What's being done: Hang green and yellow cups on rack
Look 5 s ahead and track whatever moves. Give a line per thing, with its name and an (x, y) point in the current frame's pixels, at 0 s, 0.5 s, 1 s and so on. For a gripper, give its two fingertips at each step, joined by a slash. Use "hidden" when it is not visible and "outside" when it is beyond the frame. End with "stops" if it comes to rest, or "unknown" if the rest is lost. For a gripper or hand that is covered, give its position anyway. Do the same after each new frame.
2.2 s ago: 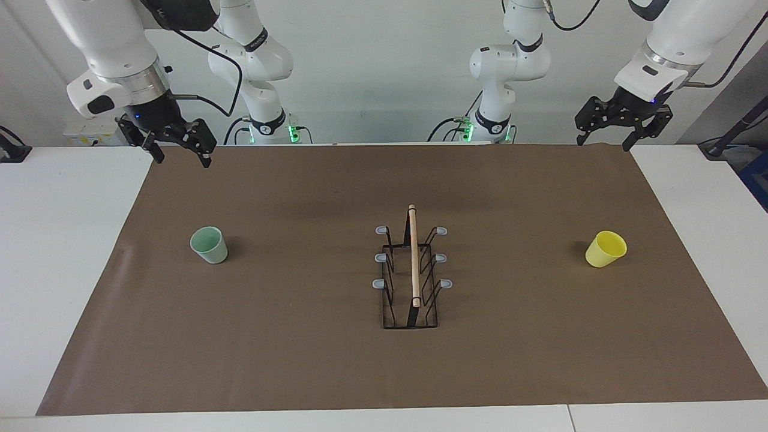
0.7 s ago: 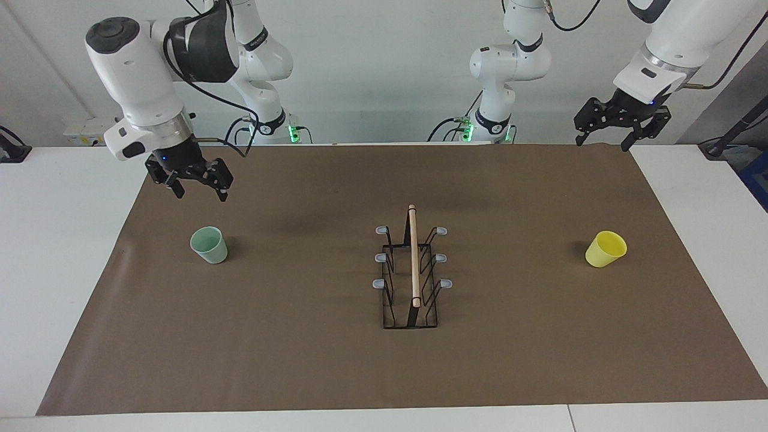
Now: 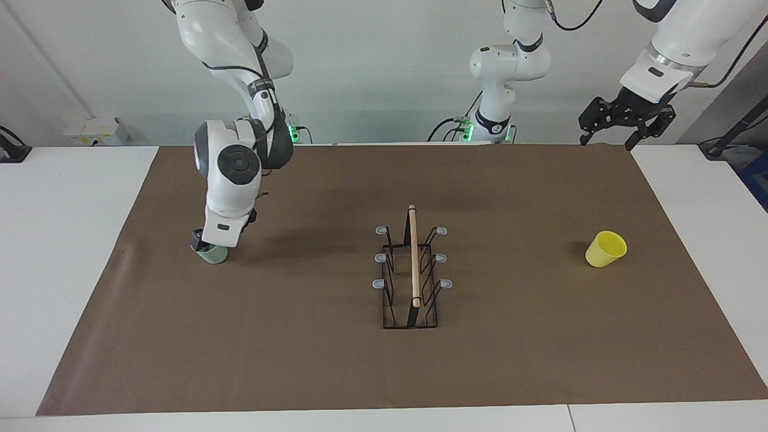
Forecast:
green cup: (209, 245) (209, 245) (209, 245) (209, 245) (208, 244) (209, 244) (213, 241) (216, 233) (239, 236) (266, 229) (290, 221)
robot's left gripper: (585, 142)/(627, 146) (586, 142)/(627, 146) (600, 157)/(636, 161) (628, 190)/(653, 190) (651, 227)/(663, 218) (668, 255)/(663, 237) (663, 264)/(646, 241) (644, 258)/(623, 234) (634, 256)/(610, 232) (626, 258)/(599, 235) (617, 259)/(589, 238)
robot's right gripper: (204, 249)/(236, 231) (220, 255)/(236, 229) (221, 260)/(228, 231) (214, 258)/(219, 229) (202, 260)/(209, 232) (203, 259)/(209, 238) (200, 255)/(209, 235) (204, 241)/(218, 221) (229, 249)/(246, 229) (268, 244)/(285, 221) (293, 231)/(308, 208)

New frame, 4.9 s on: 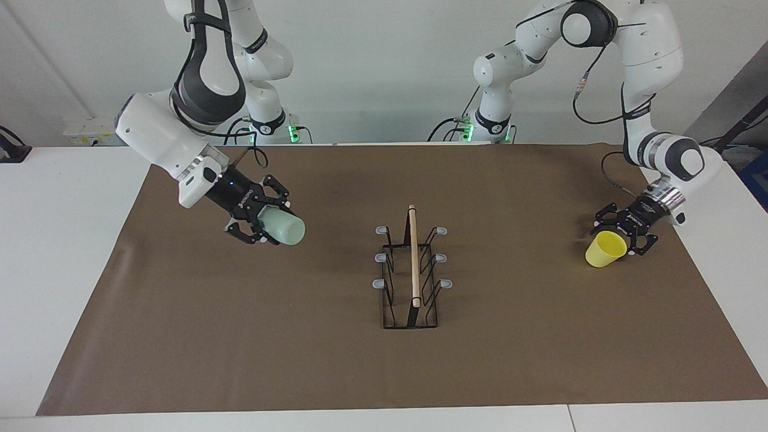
green cup: (282, 226) (320, 203) (347, 206) (373, 206) (379, 210) (386, 215) (388, 218) (387, 222) (384, 234) (384, 241) (385, 240)
yellow cup: (606, 248) (602, 248) (601, 248) (598, 247) (609, 239) (606, 224) (596, 212) (598, 203) (588, 199) (559, 200) (522, 201)
robot's left gripper: (619, 258)/(591, 237) (610, 263)/(581, 242) (609, 266)/(579, 245) (604, 266)/(579, 249) (614, 259)/(591, 245) (616, 244)/(594, 231) (598, 233)/(585, 220) (603, 222)/(594, 208) (588, 219)/(584, 203) (574, 221)/(574, 204) (525, 222)/(530, 205)
robot's right gripper: (289, 236)/(304, 212) (323, 220)/(340, 198) (351, 222)/(369, 202) (371, 220)/(388, 200) (377, 224)/(394, 204) (385, 229)/(400, 209) (388, 234)/(402, 214) (387, 236)/(401, 217) (380, 239)/(401, 212) (340, 247)/(367, 223) (289, 262)/(317, 237)

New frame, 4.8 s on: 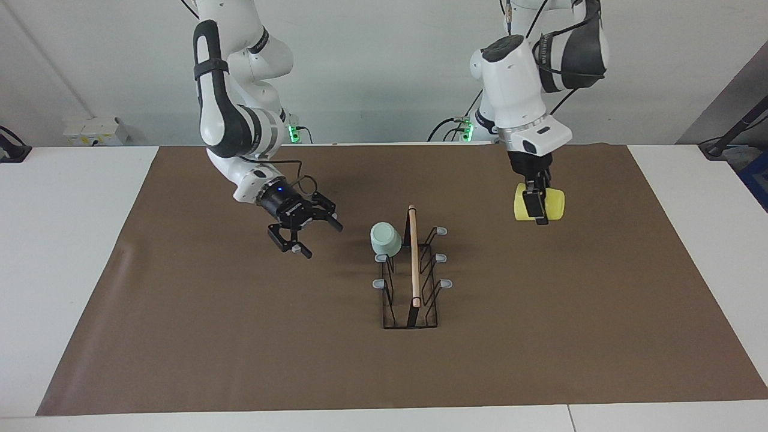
yellow cup: (539, 203) (504, 199) (481, 208) (464, 222) (453, 225) (446, 222) (438, 237) stops
robot's left gripper: (545, 223)/(548, 206) (506, 218)/(512, 201) (492, 223)/(496, 204) (470, 240)/(474, 221) (457, 240)/(462, 222) (454, 238)/(458, 220) (449, 238)/(456, 213) (450, 230)/(457, 204) (477, 224)/(491, 192) (512, 211)/(541, 185) (549, 197)/(590, 186)
robot's right gripper: (313, 255)/(341, 230) (271, 267)/(298, 243) (241, 272)/(269, 245) (204, 265)/(239, 241) (163, 235)/(207, 221) (172, 192)/(215, 192) (172, 147)/(215, 152) (168, 157)/(210, 162) (158, 157)/(200, 161) (162, 157)/(204, 159) (171, 161)/(213, 161)

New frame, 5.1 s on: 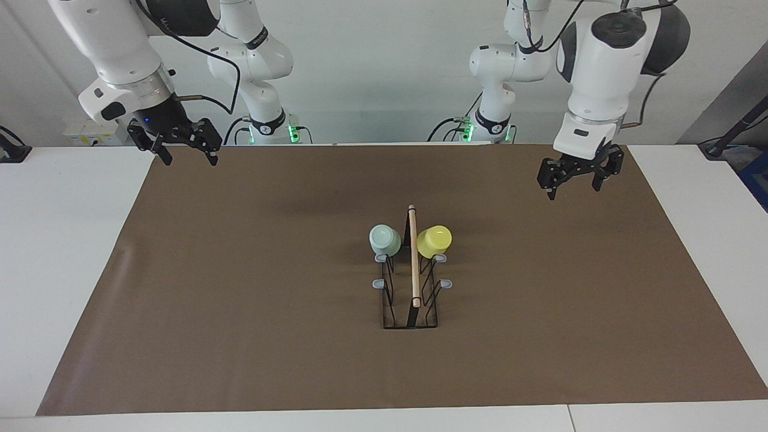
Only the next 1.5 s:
robot's left gripper: (556, 196)/(598, 189) (579, 181)/(622, 181) (578, 157)/(620, 160) (583, 149)/(626, 152)

